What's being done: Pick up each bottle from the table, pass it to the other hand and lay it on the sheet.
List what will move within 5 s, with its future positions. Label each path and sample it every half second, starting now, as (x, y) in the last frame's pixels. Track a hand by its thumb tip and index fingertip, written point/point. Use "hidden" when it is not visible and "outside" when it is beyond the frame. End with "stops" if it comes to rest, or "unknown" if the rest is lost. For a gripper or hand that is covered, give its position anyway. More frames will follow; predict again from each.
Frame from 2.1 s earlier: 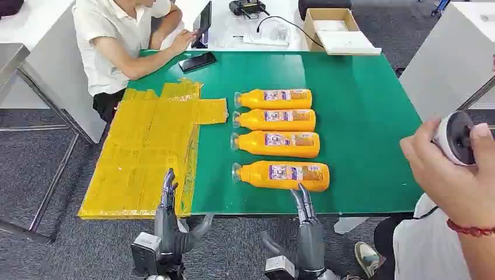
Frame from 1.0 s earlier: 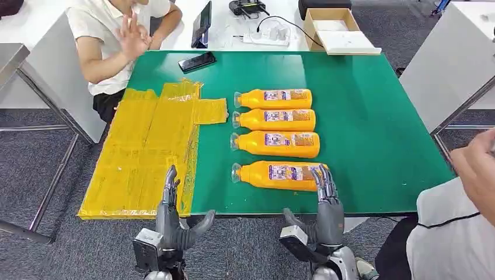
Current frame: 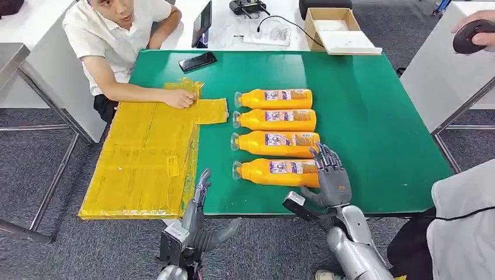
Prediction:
orange detergent bottle: (282, 172) (282, 171) (282, 171) (281, 169) (279, 167) (273, 168) (261, 172) (239, 177) (211, 192) (200, 197) (193, 198)
left robot hand: (240, 220)/(207, 169) (240, 219)/(209, 167) (240, 219)/(210, 166) (240, 219)/(211, 164) (239, 219)/(211, 163) (230, 214)/(199, 162) (217, 212)/(184, 167) (220, 220)/(191, 176) (224, 219)/(194, 171) (219, 214)/(193, 170) (210, 207)/(189, 174)
right robot hand: (302, 187)/(311, 148) (296, 186)/(305, 149) (291, 185)/(298, 150) (288, 184)/(295, 151) (289, 183)/(295, 152) (287, 185)/(290, 157) (276, 192)/(280, 161) (252, 201)/(260, 166) (231, 214)/(231, 178) (221, 223)/(217, 183) (212, 230)/(205, 185)
right hand of standing person: (473, 40)/(453, 30) (468, 47)/(456, 34) (463, 53)/(458, 38) (463, 54)/(459, 40) (470, 47)/(459, 39) (474, 43)/(459, 38) outside outside outside outside outside

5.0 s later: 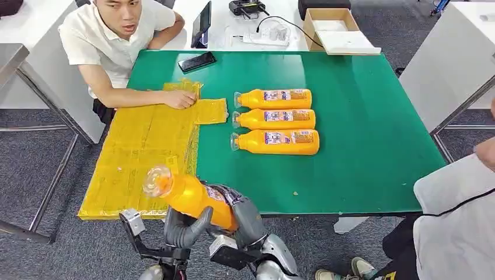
orange detergent bottle: (193, 198) (196, 198) (173, 186) (166, 179) (171, 174) (175, 169) (178, 171) (179, 168) (179, 169) (181, 169) (172, 149)
orange detergent bottle: (275, 142) (275, 142) (275, 142) (275, 142) (275, 142) (275, 142) (275, 142) (277, 143) (282, 151) (285, 168) (285, 173)
left robot hand: (210, 207)/(189, 174) (213, 207)/(186, 177) (189, 201)/(169, 167) (183, 194)/(168, 158) (188, 185)/(180, 150) (193, 176)/(191, 142) (202, 179)/(189, 141) (203, 184)/(177, 133) (191, 183)/(161, 132) (173, 190)/(133, 141) (171, 191)/(127, 142)
right robot hand: (212, 230)/(205, 185) (197, 245)/(213, 190) (247, 236)/(263, 178) (268, 230)/(283, 171) (269, 225)/(283, 170) (270, 220)/(283, 168) (271, 221)/(284, 170) (275, 222)/(288, 172) (278, 221)/(291, 172) (285, 213)/(304, 168) (299, 203)/(316, 165)
human hand (seated person's right) on the left: (193, 94)/(196, 98) (193, 94)/(196, 98) (193, 94)/(196, 98) (193, 95)/(196, 99) (193, 95)/(196, 99) (193, 96)/(196, 100) (194, 97)/(197, 101) (205, 106)/(209, 111) (243, 143)/(250, 152) (238, 146)/(247, 156) (193, 142)/(202, 151)
human hand (seated person's left) on the right: (150, 43)/(147, 51) (150, 43)/(147, 51) (150, 43)/(147, 51) (147, 41)/(144, 49) (142, 37)/(138, 46) (137, 33)/(132, 43) (138, 55)/(133, 68) (139, 52)/(135, 62) (144, 50)/(140, 60) (146, 52)/(142, 62) (142, 52)/(137, 63)
left hand of standing person, with red bracelet: outside outside (425, 76)/(388, 77) (431, 68)/(392, 71) (440, 56)/(399, 59) (449, 43)/(405, 48) (494, 17)/(465, 22) (494, 31)/(475, 36) outside outside outside

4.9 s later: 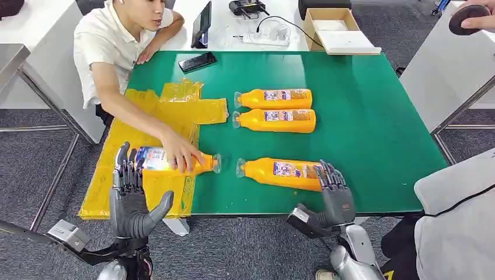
orange detergent bottle: (173, 160) (169, 105) (167, 83) stops
orange detergent bottle: (285, 173) (285, 173) (284, 171) (283, 167) (284, 162) (280, 165) (250, 167) (211, 186) (196, 199) (190, 196) (177, 186)
left robot hand: (171, 192)/(127, 142) (174, 190)/(130, 141) (177, 188)/(136, 138) (181, 186)/(143, 136) (187, 181)/(153, 133) (189, 179)/(152, 138) (212, 213)/(188, 169) (222, 218)/(192, 172) (217, 210)/(194, 163) (212, 202)/(193, 161) (200, 189)/(179, 165)
right robot hand: (298, 205)/(316, 166) (304, 196)/(319, 157) (305, 190)/(318, 153) (302, 185)/(312, 152) (302, 179)/(310, 152) (299, 186)/(305, 158) (273, 193)/(282, 159) (237, 209)/(243, 172) (223, 220)/(224, 182) (216, 225)/(219, 184) (207, 236)/(220, 183)
human hand (seated person's right) on the left: (194, 153)/(203, 162) (191, 96)/(197, 106) (189, 86)/(194, 94) (188, 108)/(192, 112) (189, 114)/(193, 118) stops
right hand of standing person: (462, 24)/(456, 8) (447, 34)/(440, 20) (433, 51)/(428, 37) (420, 72)/(419, 57) (425, 68)/(421, 56) (473, 19)/(454, 21) (485, 63)/(457, 60) (491, 136)/(456, 133) outside outside outside

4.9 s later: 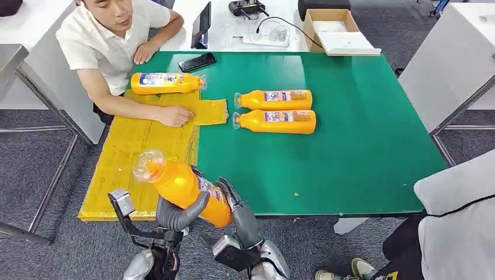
orange detergent bottle: (184, 190) (150, 172) (162, 172) (173, 172) (182, 171) (185, 171) (185, 171) (185, 165) (175, 142) (166, 119) (159, 100)
orange detergent bottle: (275, 121) (275, 121) (274, 122) (273, 122) (273, 123) (275, 123) (278, 128) (287, 157) (287, 162) (286, 167) (286, 170)
left robot hand: (207, 193)/(190, 165) (175, 176)/(131, 164) (180, 177)/(155, 160) (186, 179)/(178, 157) (195, 177)/(196, 151) (203, 172)/(193, 141) (193, 172)/(156, 127) (175, 170)/(131, 126) (179, 177)/(135, 131) (183, 184)/(139, 136) (188, 190)/(148, 141)
right robot hand: (202, 235)/(217, 182) (227, 237)/(228, 186) (246, 226)/(250, 179) (264, 215)/(272, 173) (275, 208)/(286, 169) (276, 209)/(287, 171) (276, 215)/(290, 176) (278, 214)/(295, 174) (286, 206)/(300, 165) (295, 197)/(305, 156) (302, 189)/(309, 150)
human hand (seated person's right) on the left: (189, 112)/(193, 116) (189, 112)/(193, 116) (189, 112)/(193, 116) (188, 113)/(192, 117) (189, 113)/(193, 116) (198, 111)/(202, 116) (228, 116)/(234, 124) (243, 148)/(249, 156) (214, 140)/(221, 149) (186, 133)/(193, 141) (161, 130)/(168, 138)
left hand of standing person, with red bracelet: outside outside outside outside (441, 67)/(399, 75) (489, 35)/(447, 36) outside outside outside outside outside

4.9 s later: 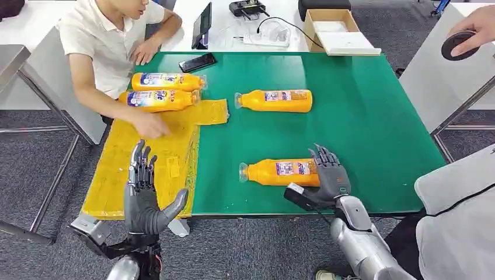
orange detergent bottle: (286, 172) (286, 166) (286, 165) (259, 170) (224, 177) (194, 189) (175, 200) (177, 193) (172, 186) (183, 185) (181, 176)
left robot hand: (186, 190)/(142, 140) (200, 194)/(169, 144) (202, 195)/(173, 146) (210, 204)/(182, 157) (219, 215)/(191, 170) (216, 214)/(193, 170) (208, 207)/(190, 166) (203, 204)/(179, 174) (186, 197)/(163, 170) (189, 199)/(188, 164) (189, 190)/(187, 158)
right robot hand: (302, 190)/(309, 149) (302, 182)/(309, 153) (304, 182)/(310, 154) (279, 192)/(285, 159) (248, 203)/(253, 165) (224, 217)/(222, 175) (209, 236)/(200, 186) (230, 248)/(239, 186) (316, 207)/(342, 157) (346, 193)/(370, 146) (330, 188)/(347, 146)
human hand (seated person's right) on the left: (163, 127)/(170, 135) (153, 141)/(158, 150) (153, 141)/(157, 151) (152, 140)/(156, 151) (151, 140)/(155, 150) (151, 139)/(155, 150) (151, 139)/(154, 149) (149, 138)/(150, 148) (132, 141)/(133, 151) (116, 146)/(120, 154) (111, 149)/(115, 155)
human hand (seated person's left) on the right: (135, 51)/(131, 63) outside (163, 7)/(163, 0) outside outside outside outside outside outside outside outside
left hand of standing person, with red bracelet: outside outside outside outside outside outside outside outside (464, 120)/(447, 120) (409, 101)/(378, 102) (393, 117)/(361, 121)
right hand of standing person: (452, 53)/(449, 33) (448, 57)/(442, 41) (485, 26)/(473, 22) outside outside outside outside outside outside outside outside

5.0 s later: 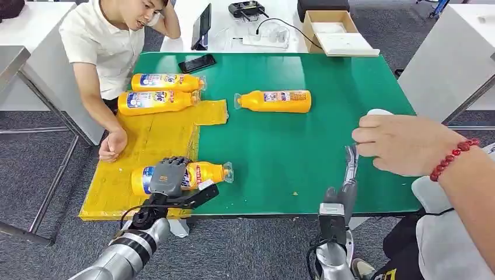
orange detergent bottle: (181, 176) (186, 166) (191, 175) (193, 179) (193, 179) (192, 179) (191, 178) (175, 152) (158, 125) (155, 120) (154, 120)
orange detergent bottle: (274, 101) (274, 102) (275, 102) (276, 101) (280, 110) (291, 153) (285, 173) (285, 172) (285, 171) (285, 167) (282, 162)
left robot hand: (189, 190)/(187, 158) (197, 179)/(190, 145) (204, 200)/(201, 155) (207, 202)/(191, 150) (199, 193)/(161, 140) (172, 194)/(115, 144) (164, 196)/(98, 146) (184, 197)/(134, 146) (204, 198)/(170, 145) (211, 199)/(185, 148) (210, 197)/(184, 149)
right robot hand: (330, 188)/(347, 146) (326, 186)/(340, 149) (327, 188)/(341, 151) (325, 199)/(340, 156) (317, 211)/(338, 161) (298, 196)/(338, 158) (297, 198)/(315, 160) (300, 194)/(315, 155) (303, 190)/(315, 150) (304, 184)/(312, 151) (302, 181)/(306, 152)
human hand (seated person's right) on the left: (111, 149)/(115, 155) (115, 149)/(120, 157) (117, 149)/(122, 156) (167, 126)/(173, 134) (237, 106)/(243, 116) (252, 150)/(254, 166) (249, 159)/(245, 184) (216, 133)/(218, 155) (183, 107)/(190, 126) (141, 136)/(141, 150) (115, 163)/(109, 173)
left hand of standing person, with red bracelet: (393, 117)/(361, 121) (453, 97)/(401, 103) (482, 64)/(449, 78) outside outside outside outside outside outside outside outside
right hand of standing person: outside outside outside outside outside outside (468, 27)/(446, 17) (456, 32)/(440, 19) (443, 38)/(434, 22) (440, 41)/(432, 26) (457, 30)/(446, 21)

